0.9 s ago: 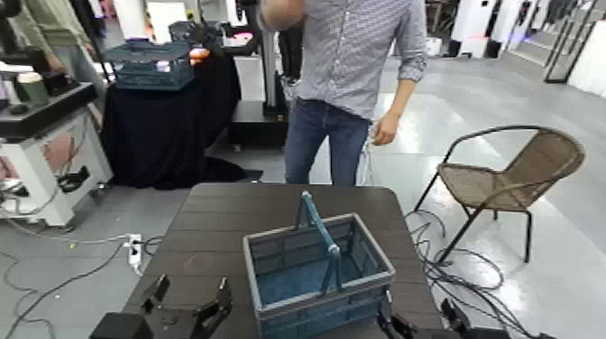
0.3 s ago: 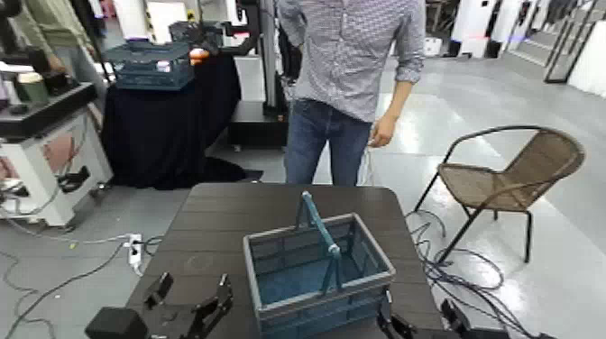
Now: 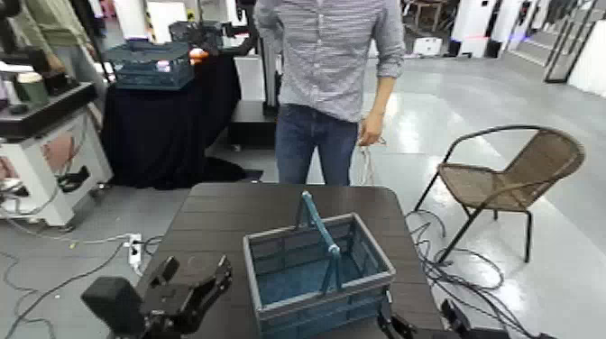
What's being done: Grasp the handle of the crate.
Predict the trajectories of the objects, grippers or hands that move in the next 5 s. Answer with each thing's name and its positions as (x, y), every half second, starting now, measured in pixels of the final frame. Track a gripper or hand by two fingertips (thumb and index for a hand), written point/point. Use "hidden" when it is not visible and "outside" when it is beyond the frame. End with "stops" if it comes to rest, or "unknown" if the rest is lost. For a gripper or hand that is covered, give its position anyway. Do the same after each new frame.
hand on the left: outside outside outside outside outside outside outside (238, 102)/(234, 108) (224, 102)/(220, 106) (193, 107)/(191, 112) (161, 114)/(158, 120)
hand on the right: (359, 140)/(362, 146) (344, 134)/(346, 140) (363, 144)/(366, 150) (370, 162)/(373, 169) (329, 162)/(334, 168) (279, 156)/(284, 162) (280, 147)/(286, 153) (322, 131)/(326, 138) (284, 107)/(288, 112) (255, 109)/(259, 115) (217, 110)/(222, 116)
robot's left gripper: (176, 265)/(226, 264) (208, 243)/(247, 238) (234, 239)/(261, 226) (260, 228)/(283, 212) (285, 239)/(306, 217) (306, 245)/(324, 218) (317, 239)/(333, 212) (319, 231)/(329, 214) (326, 223)/(327, 222) (329, 225)/(330, 225) (337, 224)/(337, 223)
robot's right gripper: (387, 304)/(447, 308) (385, 306)/(445, 310) (384, 306)/(443, 310) (381, 305)/(440, 309) (379, 304)/(437, 308) (377, 304)/(435, 308) (376, 303)/(434, 307) (375, 301)/(433, 305) (375, 302)/(432, 305) (376, 303)/(434, 307) (378, 304)/(436, 309)

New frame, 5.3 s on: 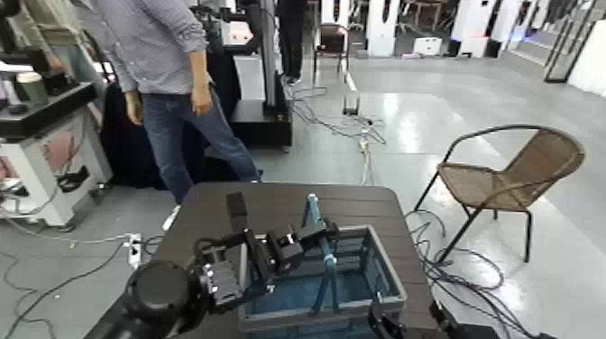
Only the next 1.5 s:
blue plastic crate with handle: (320, 284) (315, 301) (314, 310) (312, 311)
hand on the left: (141, 119)/(138, 125) (154, 114)/(150, 120) (193, 106)/(190, 112) (212, 105)/(208, 111)
hand on the right: (193, 110)/(198, 116) (217, 106)/(222, 112) (273, 102)/(276, 108) (289, 97)/(291, 102)
robot's left gripper: (336, 229)/(336, 229) (336, 250)/(337, 249) (336, 261)/(336, 260) (336, 260)/(337, 259)

